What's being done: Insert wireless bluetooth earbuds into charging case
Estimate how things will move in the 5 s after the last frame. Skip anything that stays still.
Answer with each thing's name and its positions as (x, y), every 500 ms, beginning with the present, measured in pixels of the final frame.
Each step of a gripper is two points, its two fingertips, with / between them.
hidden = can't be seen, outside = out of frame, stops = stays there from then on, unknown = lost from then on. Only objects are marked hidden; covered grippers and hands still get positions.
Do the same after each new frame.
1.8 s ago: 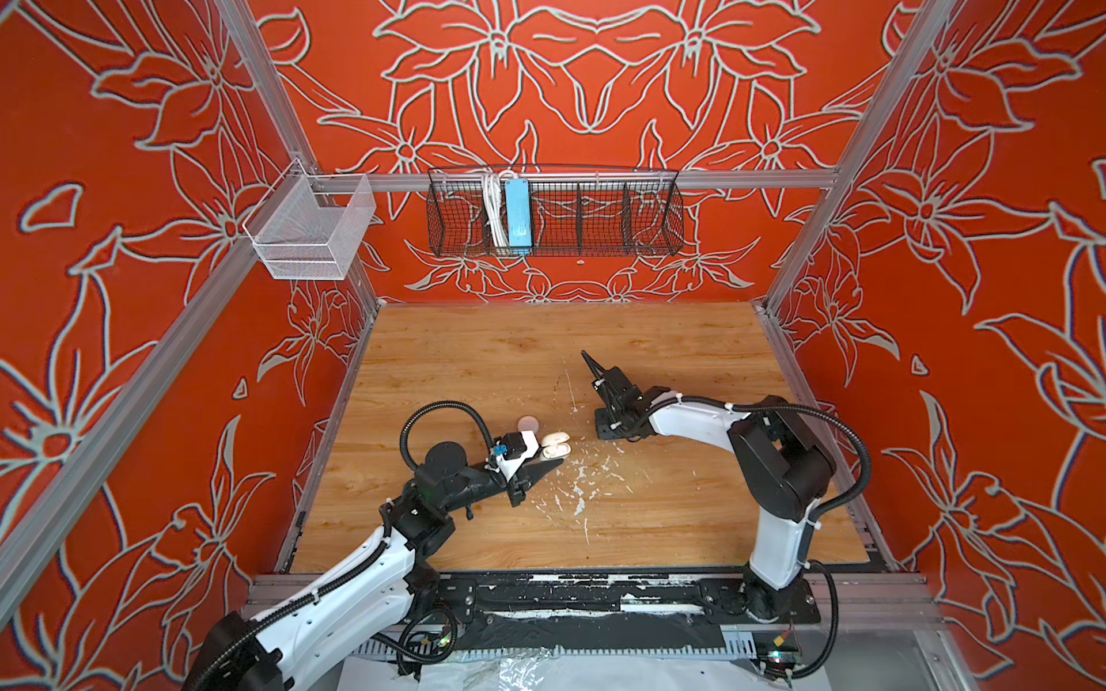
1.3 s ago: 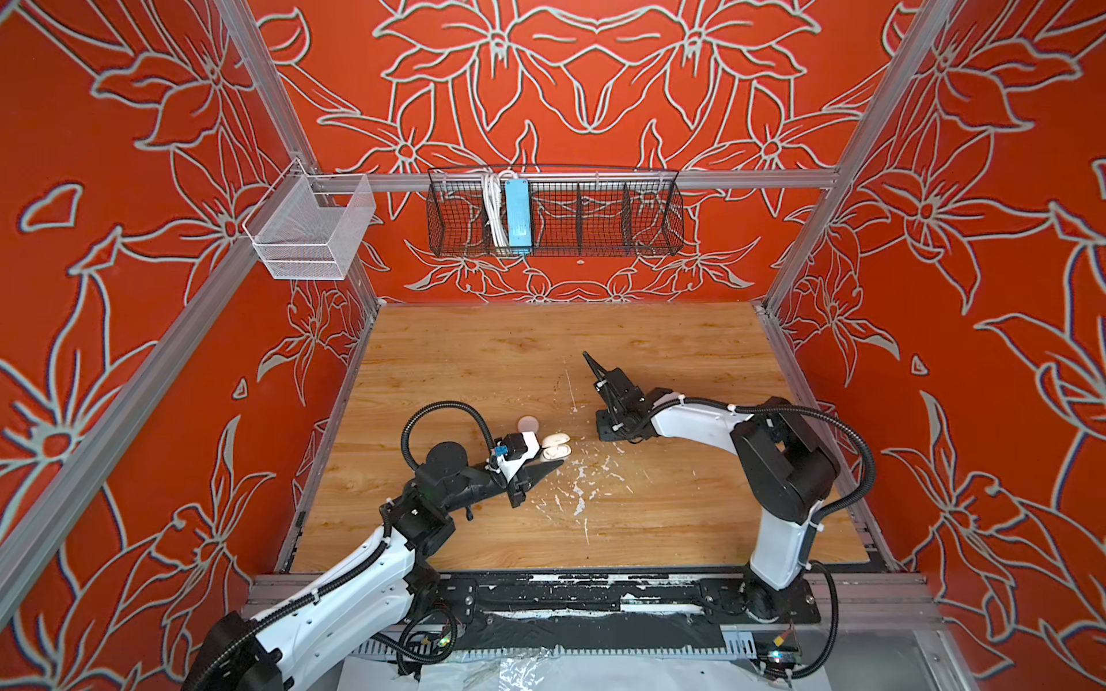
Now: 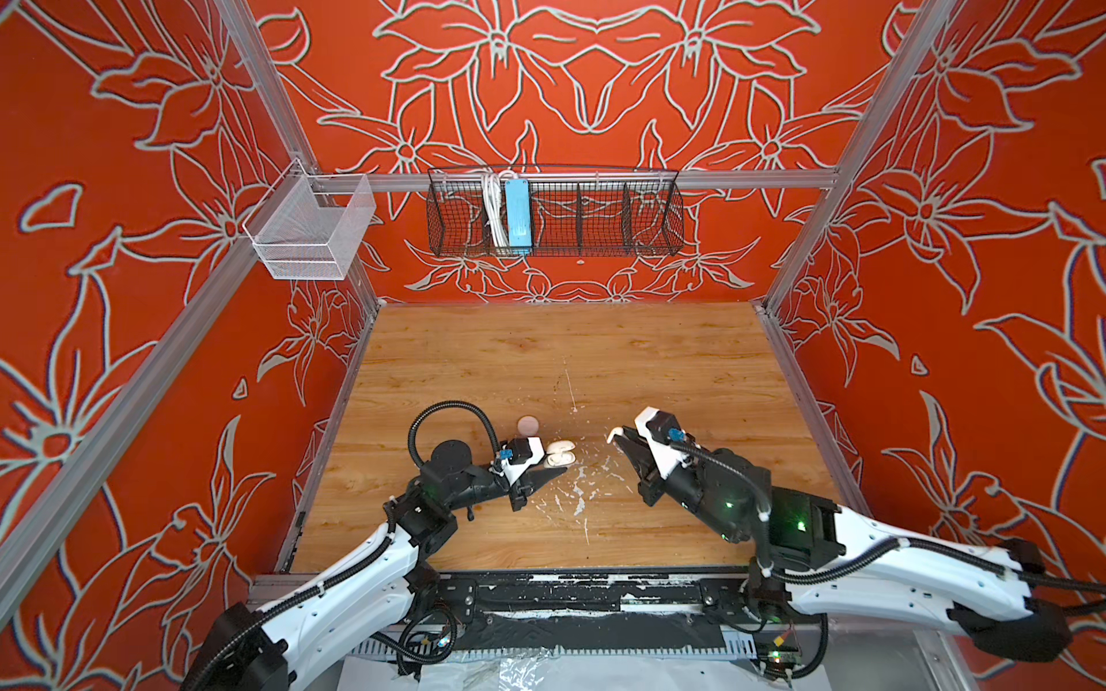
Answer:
small white earbud: (612, 435) (563, 460) hidden hidden hidden hidden hidden hidden hidden hidden hidden
robot's right gripper: (615, 436)/(620, 431) (574, 452)/(579, 446) (564, 436)/(569, 431) (555, 439)/(561, 435) (545, 437)/(551, 432) (547, 440)/(552, 435) (546, 441)/(551, 436) (543, 443)/(548, 438) (545, 450)/(550, 445) stops

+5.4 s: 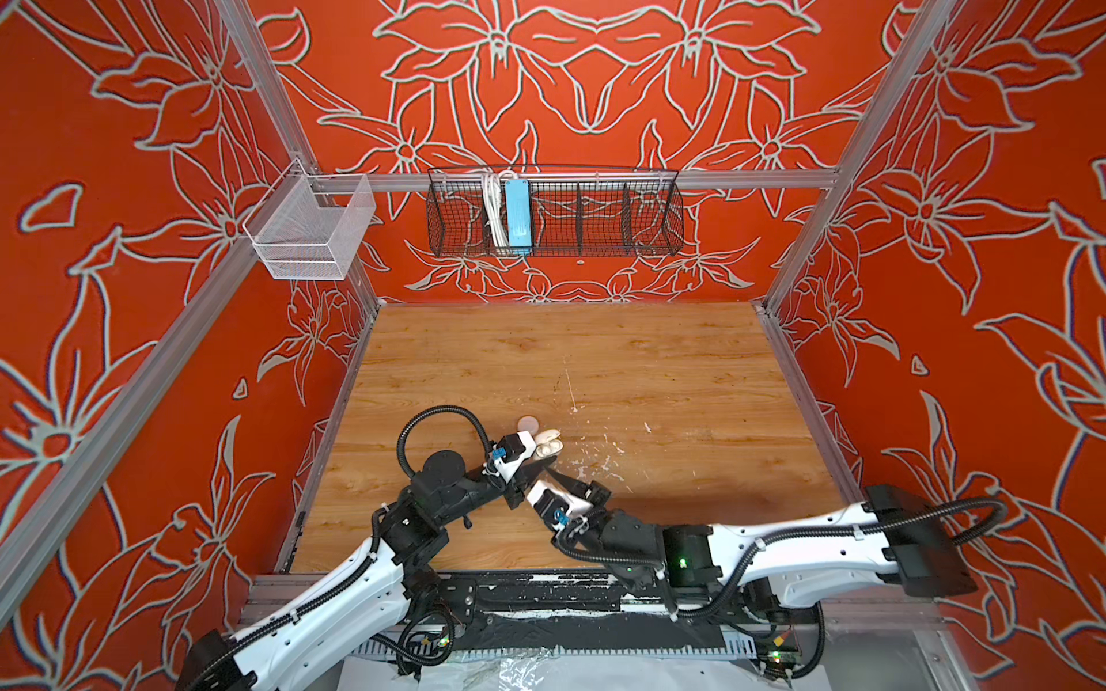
white earbud charging case: (548, 442) (548, 441) (552, 450) (556, 455) (558, 457) (558, 459) (558, 461) (558, 461) (561, 464) (565, 470) (568, 472)
robot's left gripper: (548, 445)/(554, 455) (549, 443)/(554, 453) (557, 456)/(561, 467) (559, 458)/(563, 469) (559, 462)/(563, 474) stops
robot's right gripper: (529, 483)/(541, 467) (551, 483)/(566, 462) (563, 451)/(565, 449) (544, 463)/(544, 463) (549, 471)/(549, 471) (559, 477)/(559, 477) (552, 459)/(552, 459) (548, 461)/(548, 461) (584, 415)/(596, 407) (560, 450)/(569, 441) (565, 472)/(576, 459)

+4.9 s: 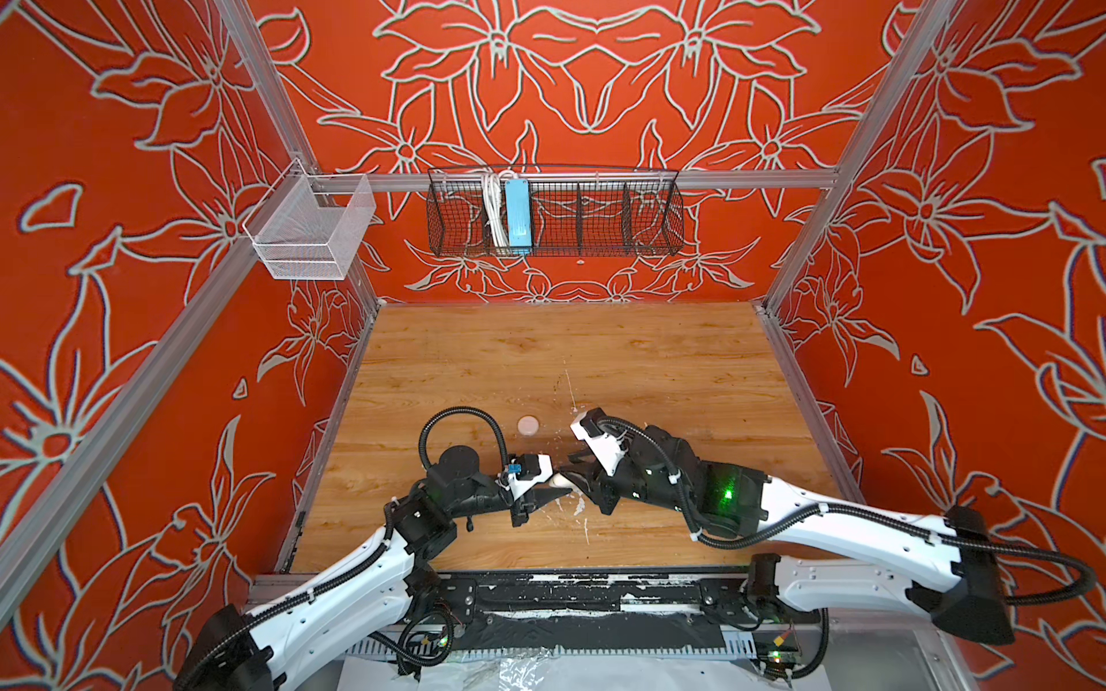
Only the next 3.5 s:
white earbud charging case: (563, 477) (580, 461) (598, 446) (593, 446) stops
robot's left gripper: (566, 474)/(569, 485) (577, 447)/(583, 453) (597, 452)/(602, 455) (589, 449)/(596, 451) (563, 434)/(592, 444) (450, 408)/(494, 413) (427, 397)/(467, 395) (431, 411)/(470, 409)
robot's right gripper: (558, 471)/(565, 461) (623, 434)/(650, 424) (636, 440)/(663, 433) (642, 439)/(669, 433) (644, 430)/(685, 423) (710, 411)/(755, 416) (715, 397)/(757, 404) (706, 400)/(748, 406)

